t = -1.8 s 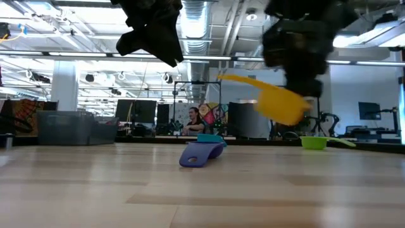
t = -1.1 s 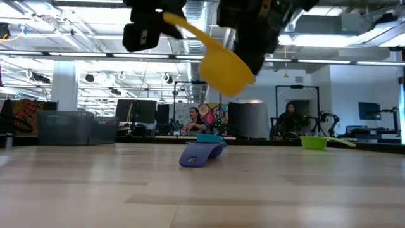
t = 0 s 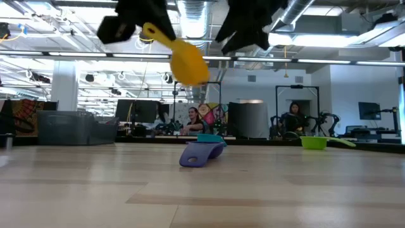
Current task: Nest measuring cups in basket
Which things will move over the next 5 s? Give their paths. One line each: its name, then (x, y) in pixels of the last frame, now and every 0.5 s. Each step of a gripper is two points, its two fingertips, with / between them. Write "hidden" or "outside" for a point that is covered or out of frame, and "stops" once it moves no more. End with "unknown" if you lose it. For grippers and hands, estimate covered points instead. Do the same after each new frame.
yellow measuring cup: (185, 59) (170, 27) (181, 31) (191, 35) (201, 39) (189, 41) (111, 31) (51, 34) (31, 51) (47, 60) (59, 41)
robot's left gripper: (175, 38)/(175, 38) (168, 8)/(168, 8) outside outside (186, 18)/(194, 7) (172, 25)/(180, 12) (87, 19)/(95, 8) (60, 25)/(67, 15) (23, 15)/(29, 1) (48, 26)/(53, 12) outside
robot's right gripper: (216, 43)/(223, 54) (196, 15)/(204, 33) (186, 25)/(191, 36) (198, 44)/(198, 44) (208, 55)/(208, 56) (201, 60)/(201, 61) (126, 57)/(127, 58) (71, 61)/(72, 62) (56, 77)/(57, 78) (77, 83)/(79, 85) (90, 72)/(92, 74)

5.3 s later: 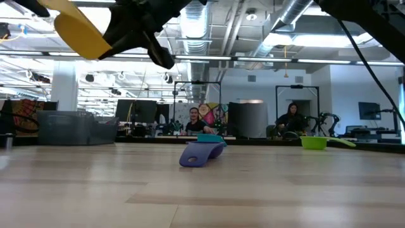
yellow measuring cup: (78, 30) (75, 27) (57, 21) hidden hidden hidden hidden hidden hidden hidden hidden
robot's left gripper: (54, 12)/outside (69, 11)/(74, 3) outside outside outside outside outside outside outside outside outside
robot's right gripper: (98, 51)/(100, 54) (96, 49)/(98, 51) (100, 50)/(107, 59) (91, 25)/(108, 55) (87, 16)/(104, 51) (89, 19)/(106, 53) (90, 21)/(107, 54) (117, 33)/(130, 61) (136, 22)/(146, 44) (142, 33)/(151, 51) (87, 58)/(98, 72)

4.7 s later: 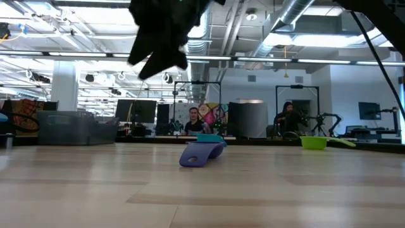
robot's right gripper: (133, 63)/(143, 78) (66, 50)/(75, 62) (38, 107)/(45, 112) (18, 118)/(26, 122) (10, 124)/(17, 127) (16, 111)/(23, 115) outside/(7, 114) (29, 117)/(36, 123) (87, 85)/(92, 90) (143, 46)/(145, 51) (161, 27)/(163, 32)

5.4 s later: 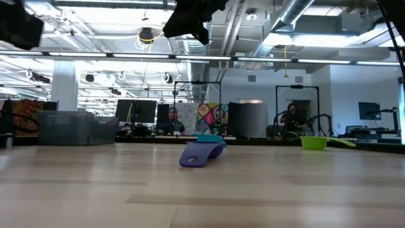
green measuring cup: (318, 142) (318, 142) (318, 142) (318, 142) (318, 142) (318, 142) (318, 142) (312, 137) (282, 108) (251, 80) (236, 66)
robot's left gripper: outside (10, 107)/(10, 107) (91, 72)/(95, 70) (151, 76)/(161, 68) (153, 86)/(161, 80) (148, 94)/(155, 91) (147, 96)/(154, 93) (148, 95)/(155, 92) (150, 93)/(159, 89) (182, 67)/(189, 60) (208, 53)/(216, 46)
robot's right gripper: (165, 31)/(167, 36) (179, 26)/(180, 31) (243, 37)/(244, 40) (296, 86)/(300, 88) (307, 113)/(317, 115) (304, 134)/(314, 135) (310, 130)/(318, 130) (317, 142)/(323, 141) (305, 128)/(306, 128) (253, 85)/(255, 86) (236, 71)/(237, 72)

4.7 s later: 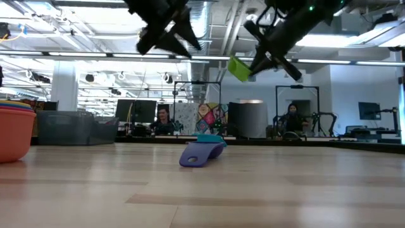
green measuring cup: (239, 68) (233, 65) (228, 62) (170, 53) (78, 42) (17, 60) (7, 90) (7, 106) stops
robot's left gripper: (193, 56)/(200, 49) (216, 53)/(223, 46) (223, 58)/(225, 56) (201, 55)/(201, 55) outside outside outside outside outside (56, 20)/(56, 20) outside
robot's right gripper: (245, 77)/(246, 77) (233, 70)/(234, 71) (229, 66)/(230, 67) (226, 62)/(230, 67) (224, 58)/(229, 66) (222, 59)/(229, 68) (223, 58)/(230, 68) (222, 65)/(229, 74) (215, 85)/(223, 95) (209, 82)/(213, 89) (210, 81)/(213, 84)

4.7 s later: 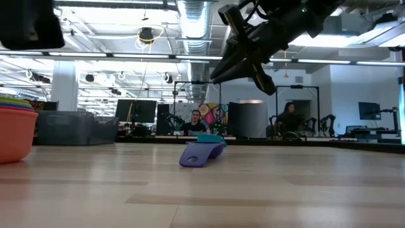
teal measuring cup: (211, 141) (211, 141) (211, 141) (211, 141) (211, 141) (212, 140) (218, 139) (224, 143) stops
robot's left gripper: (16, 33)/(16, 33) outside outside (98, 21)/(98, 21) (129, 34)/(129, 34) (129, 32)/(129, 32) (129, 33)/(129, 33) (129, 33)/(129, 33) (125, 32)/(125, 32) stops
robot's right gripper: (209, 80)/(213, 85) (210, 81)/(212, 84) (211, 82)/(212, 84) (218, 92)/(225, 98) (212, 121)/(217, 122) (206, 130)/(208, 130) (220, 140)/(220, 140) (198, 117)/(202, 121) (210, 118)/(206, 121) (206, 121)/(202, 122) (209, 132)/(205, 133)

